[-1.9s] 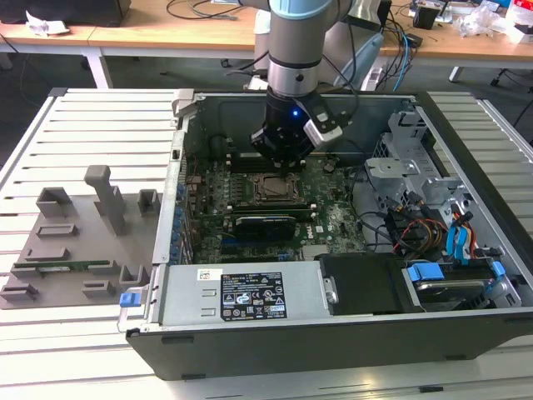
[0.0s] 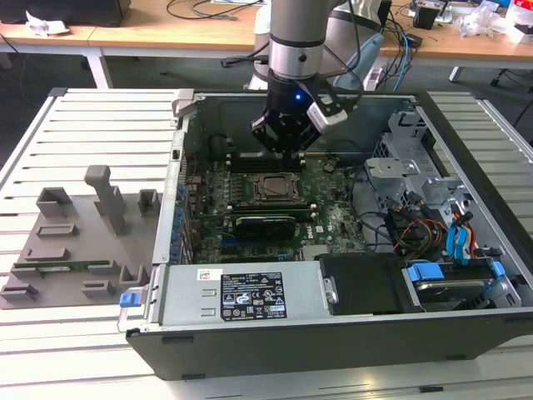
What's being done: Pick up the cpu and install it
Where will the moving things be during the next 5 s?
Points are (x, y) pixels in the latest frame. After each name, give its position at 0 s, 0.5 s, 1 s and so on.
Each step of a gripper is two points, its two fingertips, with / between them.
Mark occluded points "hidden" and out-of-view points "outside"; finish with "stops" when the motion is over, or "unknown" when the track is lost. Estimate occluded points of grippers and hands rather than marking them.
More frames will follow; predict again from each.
gripper: (284, 175)/(284, 175) (285, 169)/(285, 169) (285, 168)/(285, 168) (285, 168)/(285, 168) (286, 169)/(285, 169) (286, 172)/(286, 172) (286, 174)/(286, 174) (287, 176)/(286, 176) (287, 179)/(287, 179) (288, 184)/(288, 184) (289, 188)/(288, 188)

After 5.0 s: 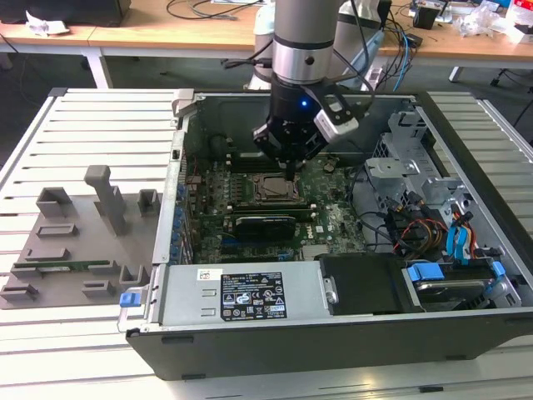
gripper: (289, 188)/(288, 188) (289, 192)/(289, 192) (287, 195)/(286, 195) (282, 197)/(282, 197) (279, 201)/(279, 201) (277, 204)/(277, 204) (274, 205)/(274, 205) (272, 207)/(271, 207) stops

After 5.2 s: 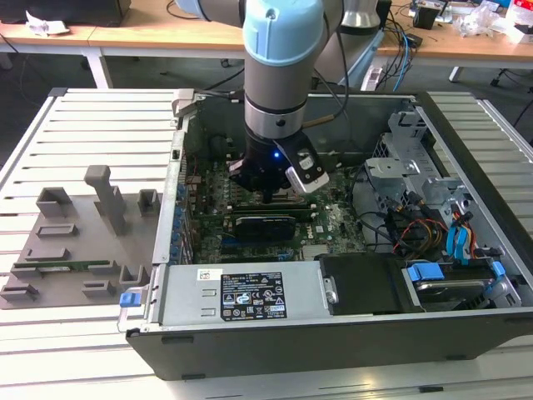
gripper: (267, 209)/(266, 209) (259, 211)/(259, 211) (256, 212)/(255, 212) (253, 211)/(253, 211) (252, 210)/(252, 210) (252, 208)/(252, 208) (255, 206)/(255, 206) (258, 203)/(258, 203) (260, 198)/(260, 198) (262, 195)/(261, 195) (264, 190)/(264, 190)

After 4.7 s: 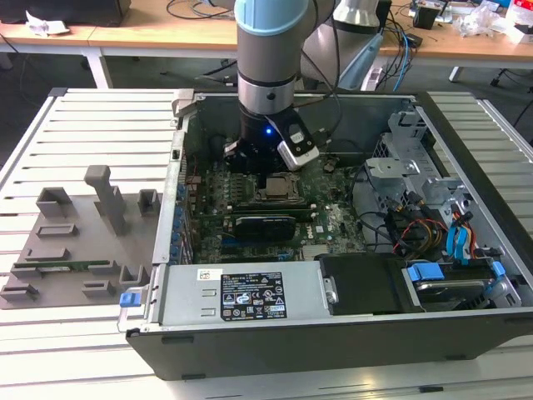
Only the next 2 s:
gripper: (263, 193)/(262, 193) (264, 187)/(264, 187) (270, 184)/(270, 184) (274, 179)/(274, 179) (275, 175)/(275, 175)

